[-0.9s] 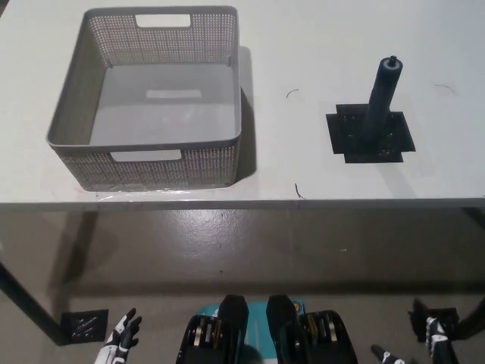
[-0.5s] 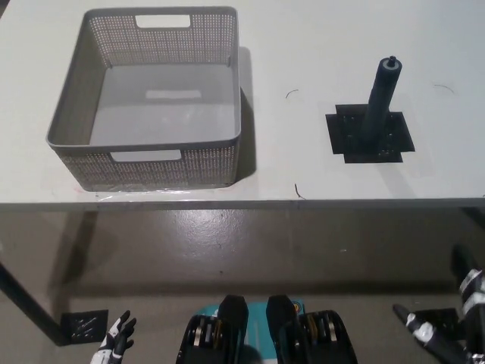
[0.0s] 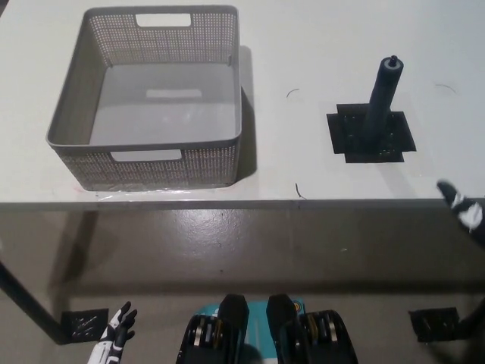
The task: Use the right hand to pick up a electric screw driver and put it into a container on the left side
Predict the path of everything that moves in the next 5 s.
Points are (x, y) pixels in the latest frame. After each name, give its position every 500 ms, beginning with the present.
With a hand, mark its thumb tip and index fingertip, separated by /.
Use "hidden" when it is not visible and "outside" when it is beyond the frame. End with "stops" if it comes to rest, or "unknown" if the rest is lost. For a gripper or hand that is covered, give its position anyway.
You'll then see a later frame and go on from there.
black electric screwdriver: (381, 101) (381, 101) (381, 101) (381, 101) (381, 101) (385, 101) (402, 96) (409, 65) (388, 2) hidden (168, 27)
left hand: (124, 325)/(130, 303) (124, 325)/(130, 302) (124, 323)/(130, 300) (124, 322)/(131, 300) (124, 322)/(131, 300) (125, 322)/(132, 300) (126, 319)/(133, 297) (125, 312)/(134, 288) (125, 310)/(134, 287) (127, 310)/(136, 287) (131, 311)/(137, 285)
right hand: (440, 183)/(483, 133) (426, 96)/(483, 61) (405, 80)/(455, 45) (372, 111)/(409, 77) (362, 122)/(387, 94) (365, 116)/(384, 98) (383, 110)/(394, 99) (386, 77)/(390, 63) (344, 4)/(350, 0) (252, 0)/(261, 0) (157, 41)/(160, 11)

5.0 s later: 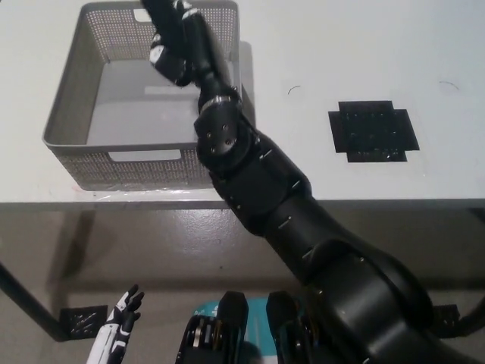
black electric screwdriver: (168, 27) (153, 58) (158, 62) (168, 80) (181, 126) (177, 127) (181, 126) (189, 125) (188, 126) (191, 126) (196, 125)
left hand: (131, 311)/(137, 285) (133, 311)/(138, 284) (135, 308)/(139, 280) (137, 307)/(143, 278) (139, 304)/(144, 275) (141, 302)/(146, 273) (141, 304)/(146, 276) (138, 313)/(143, 289) (129, 321)/(137, 298) (123, 323)/(132, 301) (121, 319)/(129, 297)
right hand: (157, 41)/(160, 11) (157, 80)/(158, 45) (161, 83)/(163, 50) (165, 92)/(171, 57) (147, 110)/(161, 52) (154, 109)/(177, 38) (214, 80)/(259, 10) (290, 167)/(331, 79) (348, 281)/(392, 216) (379, 343)/(423, 297) (374, 332)/(415, 294)

